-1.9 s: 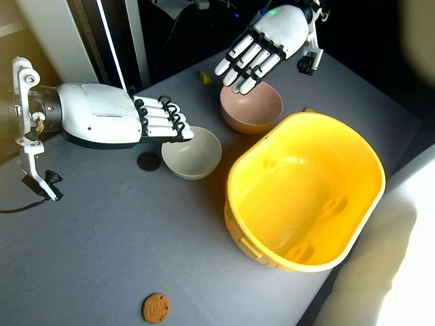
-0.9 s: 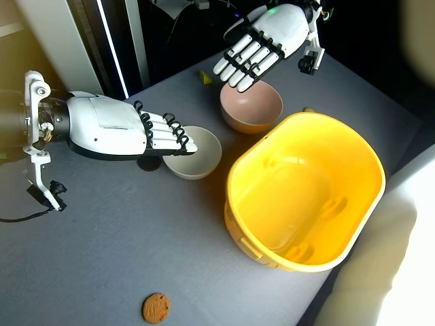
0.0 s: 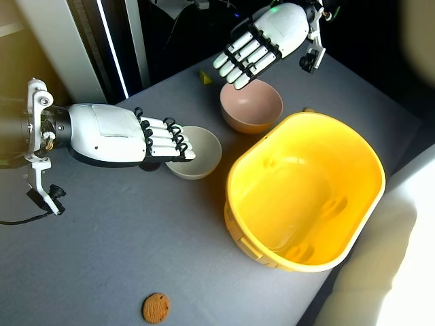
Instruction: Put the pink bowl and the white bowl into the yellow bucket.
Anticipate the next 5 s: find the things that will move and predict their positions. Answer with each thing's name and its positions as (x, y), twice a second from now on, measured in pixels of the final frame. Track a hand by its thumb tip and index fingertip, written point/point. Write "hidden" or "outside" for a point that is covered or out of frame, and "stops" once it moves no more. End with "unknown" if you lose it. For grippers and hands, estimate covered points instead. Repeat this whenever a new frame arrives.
pink bowl: (251, 106) (251, 106) (251, 106) (251, 106) (251, 106) (251, 106) (251, 106) (254, 102) (255, 100) stops
white bowl: (192, 153) (192, 153) (192, 153) (192, 153) (192, 153) (192, 153) (192, 153) (188, 155) (178, 160) (181, 158) (189, 150)
left robot hand: (132, 122)/(181, 129) (138, 136)/(180, 133) (145, 158)/(184, 139) (148, 166)/(188, 141) (150, 171)/(191, 143) (152, 171)/(191, 144) (158, 168)/(192, 146) (163, 169)/(181, 155) (158, 173)/(171, 161) (160, 170)/(173, 157) (159, 162)/(180, 147)
right robot hand: (232, 37)/(215, 66) (247, 54)/(222, 85) (258, 72)/(227, 96) (262, 77)/(232, 101) (264, 80)/(235, 104) (264, 81)/(234, 104) (264, 83)/(234, 105) (266, 83)/(245, 95) (266, 82)/(247, 94) (268, 75)/(251, 87) (273, 65)/(256, 74)

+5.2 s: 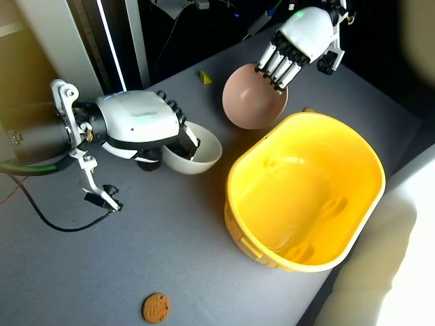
pink bowl: (255, 96) (255, 77) (268, 71) (285, 83) (304, 97) (322, 111) (335, 136) (339, 147) (334, 147) (319, 154) (309, 175)
white bowl: (191, 147) (203, 146) (219, 129) (232, 145) (245, 164) (258, 184) (269, 198) (275, 200) (276, 200) (276, 208) (278, 227)
left robot hand: (159, 160)/(181, 144) (171, 162)/(190, 140) (187, 145)/(204, 123) (196, 161)/(215, 139) (205, 182)/(224, 159) (215, 202)/(234, 179) (222, 212)/(244, 197) (228, 212)/(253, 200) (231, 211)/(261, 195) (231, 203)/(279, 175) (221, 172)/(282, 141)
right robot hand: (274, 62)/(258, 71) (263, 40)/(263, 52) (276, 33)/(277, 45) (293, 44)/(291, 56) (310, 57)/(306, 68) (328, 70)/(321, 81) (340, 91)/(332, 104) (343, 100)/(336, 113) (342, 100)/(334, 114) (324, 88)/(324, 110) (277, 56)/(287, 93)

